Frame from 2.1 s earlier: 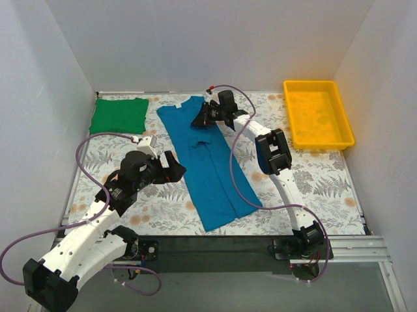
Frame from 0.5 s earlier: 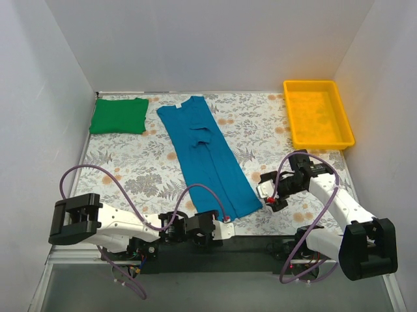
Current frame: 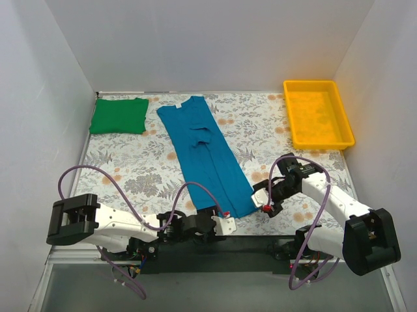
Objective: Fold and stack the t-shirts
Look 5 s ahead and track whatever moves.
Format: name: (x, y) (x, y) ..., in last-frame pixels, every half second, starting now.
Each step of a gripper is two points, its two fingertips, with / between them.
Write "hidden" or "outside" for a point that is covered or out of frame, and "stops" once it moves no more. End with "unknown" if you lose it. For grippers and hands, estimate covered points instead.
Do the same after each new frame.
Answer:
blue t-shirt: (206, 162) (206, 162) (205, 161) (203, 157) (199, 148) (197, 142) (197, 140) (197, 138) stops
robot's left gripper: (215, 214)/(219, 230) (215, 217)/(216, 223) (213, 220)/(214, 222) (210, 214)/(210, 216) (195, 181)/(196, 183) (185, 155)/(186, 157) (184, 150)/(186, 151) (184, 146)/(186, 147) (183, 144)/(184, 145) (181, 142)/(182, 143) (167, 133)/(182, 142)
robot's right gripper: (261, 211)/(252, 195) (260, 210)/(253, 197) (252, 209)/(250, 205) (247, 200)/(247, 200) (224, 159)/(224, 159) (215, 143)/(215, 143) (218, 139)/(218, 139) (218, 134)/(218, 134) (217, 134)/(217, 134) (215, 130)/(215, 130) (214, 128)/(218, 121)

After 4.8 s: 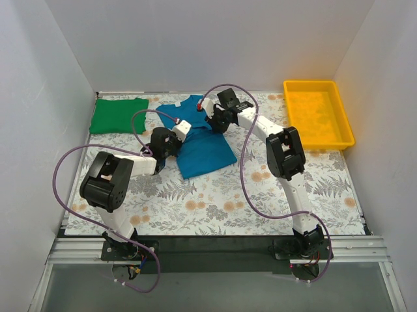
blue t-shirt: (196, 136) (196, 136) (194, 135) (194, 135) (199, 143) (216, 171) (220, 177) (218, 167) (216, 162) (214, 159) (212, 157)
robot's left gripper: (179, 141)/(181, 143) (173, 131)/(186, 145) (191, 174)/(195, 190) (190, 175)/(192, 181) (192, 177)/(192, 179) (216, 216)/(217, 218) (215, 220)/(215, 222) (194, 169)/(195, 171) (186, 147)/(187, 148) (184, 141)/(189, 145) (166, 130)/(184, 130)
robot's right gripper: (214, 131)/(215, 129) (232, 143)/(234, 130) (233, 169)/(228, 157) (229, 166)/(225, 156) (227, 161)/(227, 161) (257, 204)/(257, 204) (256, 199)/(256, 199) (228, 150)/(228, 150) (221, 136)/(221, 136) (220, 135)/(220, 132) (222, 134)/(228, 125)

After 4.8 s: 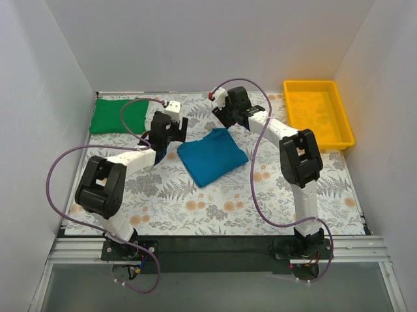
blue t-shirt: (212, 157) (212, 157) (214, 156) (215, 154) (214, 154) (215, 155) (215, 155) (204, 154) (187, 149) (168, 139) (154, 127)
robot's left gripper: (168, 125)/(185, 129) (176, 173)/(189, 166) (188, 167)/(199, 156) (180, 157)/(195, 147) (183, 143)/(197, 136) (193, 144)/(203, 140) (190, 147)/(201, 145) (188, 150)/(190, 150) (163, 132)/(165, 133) (147, 117)/(149, 118) (138, 107)/(140, 109)
robot's right gripper: (222, 122)/(229, 115) (227, 147)/(229, 144) (238, 148)/(244, 143) (240, 147)/(245, 142) (243, 145)/(248, 141) stops

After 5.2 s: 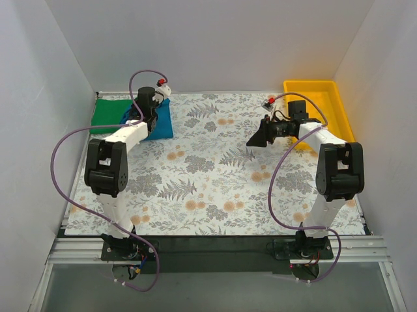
blue t-shirt: (149, 121) (143, 116) (137, 112) (133, 110) (131, 109) (128, 106) (126, 105) (124, 107) stops
robot's left gripper: (135, 101)/(136, 102) (130, 95)/(131, 96) (124, 91)/(125, 93) (120, 89)/(121, 91) (115, 88)/(117, 90) (114, 83)/(116, 84) (114, 82)/(115, 84) (105, 91)/(110, 94) (88, 80)/(111, 80) (117, 119)/(135, 110) (104, 133)/(111, 119)

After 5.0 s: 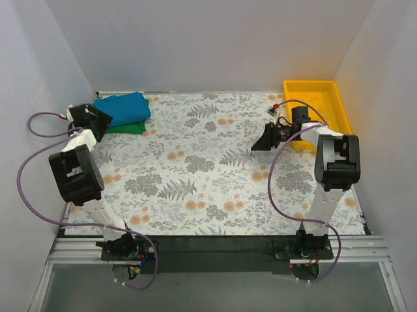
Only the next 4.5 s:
blue t-shirt: (122, 109) (122, 109) (121, 109) (119, 110) (116, 112) (115, 114) stops
robot's left gripper: (104, 132)/(111, 119) (103, 129)/(107, 119) (105, 128)/(107, 124) (102, 125)/(102, 123) (89, 123)/(90, 120) (99, 121)/(103, 114) (135, 115)/(136, 113) (136, 126)/(139, 123) (111, 109)/(128, 99) (142, 148)/(160, 143)
robot's right gripper: (251, 148)/(254, 146) (251, 148)/(254, 146) (251, 149)/(254, 147) (251, 149)/(254, 147) (251, 149)/(255, 147) (251, 149)/(255, 146) (251, 149)/(255, 147) (251, 149)/(255, 147) (257, 153)/(262, 149) (284, 156)/(303, 145)

